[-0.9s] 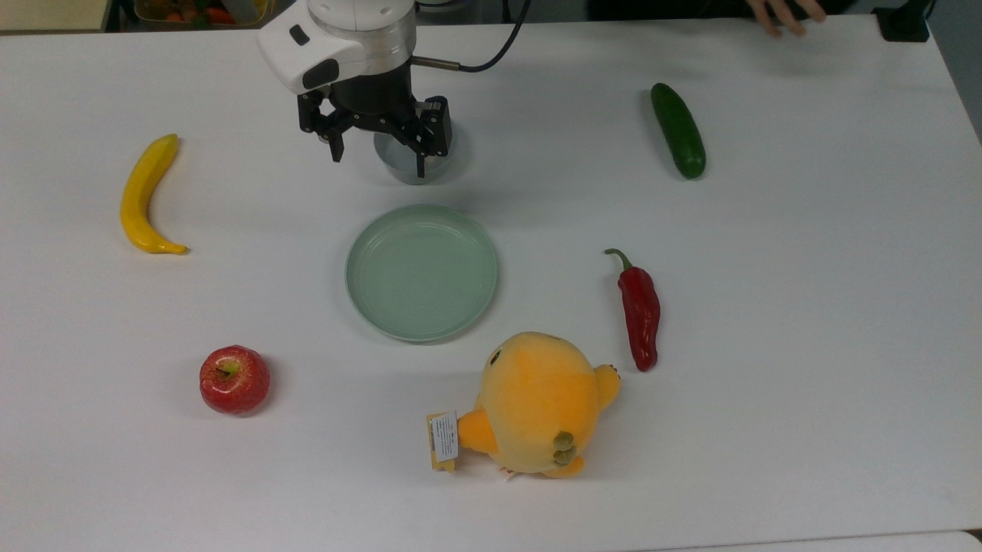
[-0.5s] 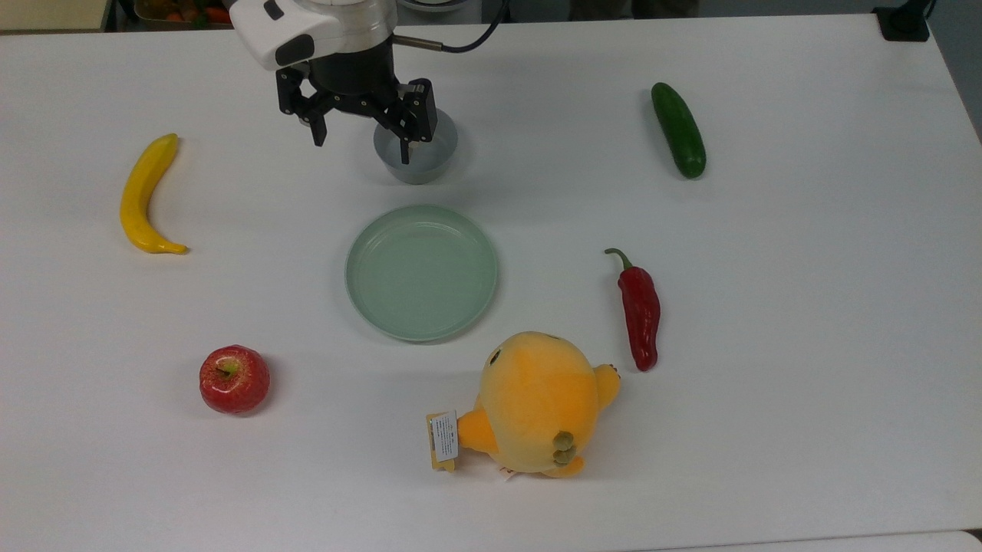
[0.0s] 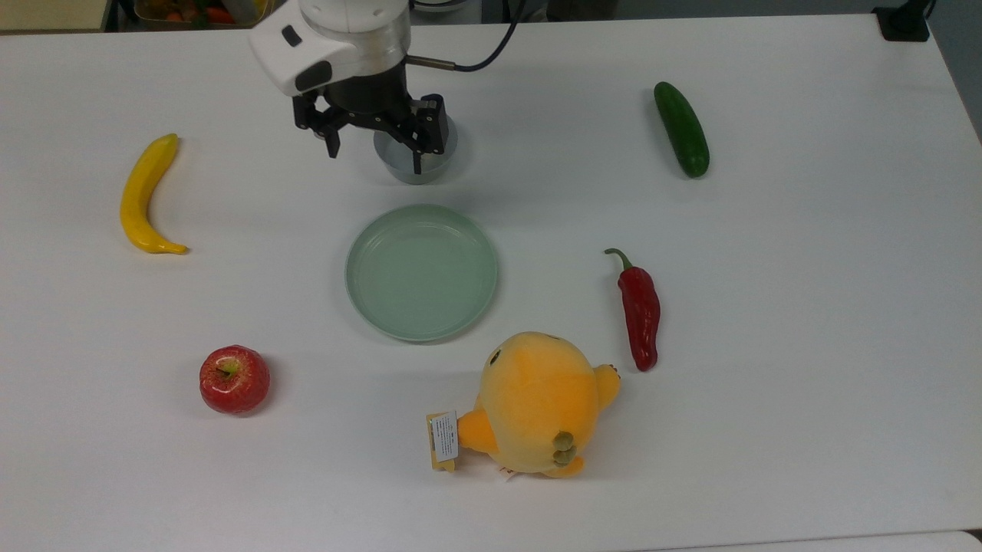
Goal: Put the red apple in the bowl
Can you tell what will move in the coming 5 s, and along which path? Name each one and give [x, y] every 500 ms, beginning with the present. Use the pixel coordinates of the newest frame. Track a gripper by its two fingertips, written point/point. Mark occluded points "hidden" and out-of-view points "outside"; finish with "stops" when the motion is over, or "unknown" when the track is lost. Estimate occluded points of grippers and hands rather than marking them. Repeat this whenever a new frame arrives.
red apple: [235, 380] [235, 380] [235, 380] [235, 380] [235, 380] [235, 380] [235, 380] [235, 380] [226, 377] [223, 382] [243, 333]
gripper: [339, 152]/[416, 166] [400, 157]/[474, 173] [419, 178]/[492, 191] [445, 188]/[518, 198] [424, 204]/[499, 216] [296, 250]/[368, 274] [193, 308]/[263, 338] [187, 347]/[254, 376] [193, 356]/[257, 381] [201, 364]/[252, 383] [217, 324]/[270, 342]

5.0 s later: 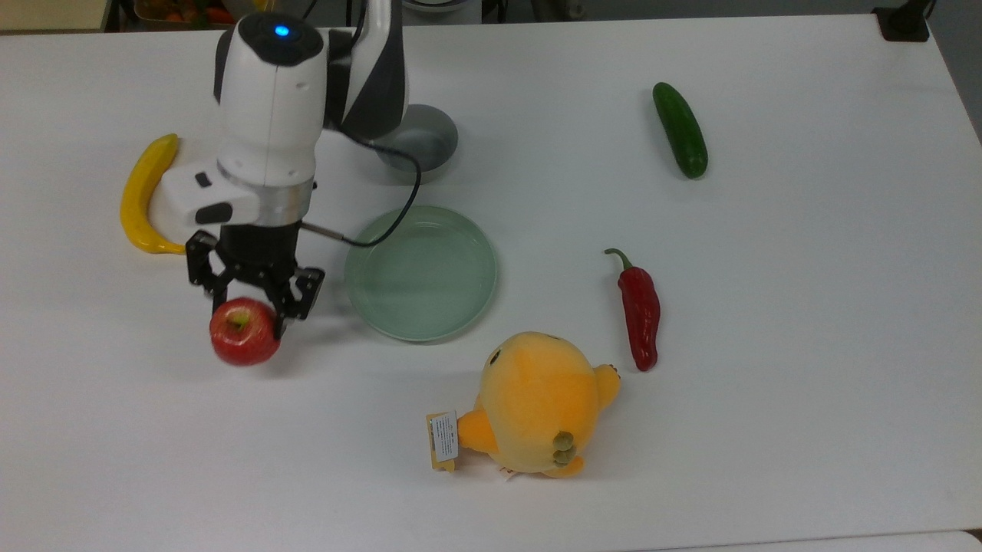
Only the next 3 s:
red apple: [244, 331] [306, 239] [369, 153] [399, 131] [414, 134] [416, 147] [417, 147]
gripper: [219, 320]/[272, 338] [284, 224]/[335, 239] [346, 139]/[397, 152] [383, 111]/[431, 122] [381, 106]/[446, 119] [378, 108]/[446, 121] [371, 101]/[448, 116]

